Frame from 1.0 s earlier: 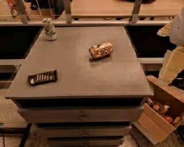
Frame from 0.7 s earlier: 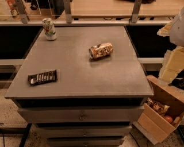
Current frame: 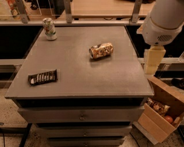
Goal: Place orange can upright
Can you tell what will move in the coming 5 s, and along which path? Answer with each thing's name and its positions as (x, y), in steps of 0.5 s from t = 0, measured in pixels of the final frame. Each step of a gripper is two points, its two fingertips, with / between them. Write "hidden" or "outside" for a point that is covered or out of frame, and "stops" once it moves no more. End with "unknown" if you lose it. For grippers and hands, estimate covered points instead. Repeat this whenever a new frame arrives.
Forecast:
robot gripper: (148, 76)/(137, 32) (139, 71)/(126, 31) (130, 66)/(115, 30) (122, 62)/(105, 30) (115, 62)/(97, 32) (108, 63)/(92, 35) (106, 64)/(93, 37) (103, 65)/(93, 39) (100, 67)/(92, 43) (98, 63)/(94, 48) (99, 59)/(96, 46)

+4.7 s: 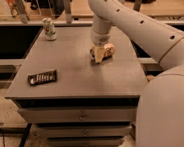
orange can: (102, 52) (105, 49) (111, 44) (114, 38) (117, 34) (118, 30) (119, 35) (120, 43) (120, 50) (118, 52) (117, 55)
robot gripper: (98, 62)/(94, 48) (100, 58)/(96, 44) (105, 52)/(101, 39) (107, 44)/(104, 31) (109, 38)/(107, 26) (110, 33)/(109, 22) (112, 36)/(112, 25) (114, 43)/(115, 32) (114, 48)/(116, 38) (113, 50)/(116, 42) (113, 53)/(116, 45)

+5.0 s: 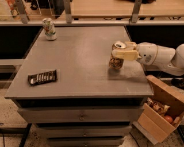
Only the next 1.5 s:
robot gripper: (113, 53)/(116, 45) (113, 55)/(118, 43) (114, 56)/(119, 42) (114, 57)/(121, 41)

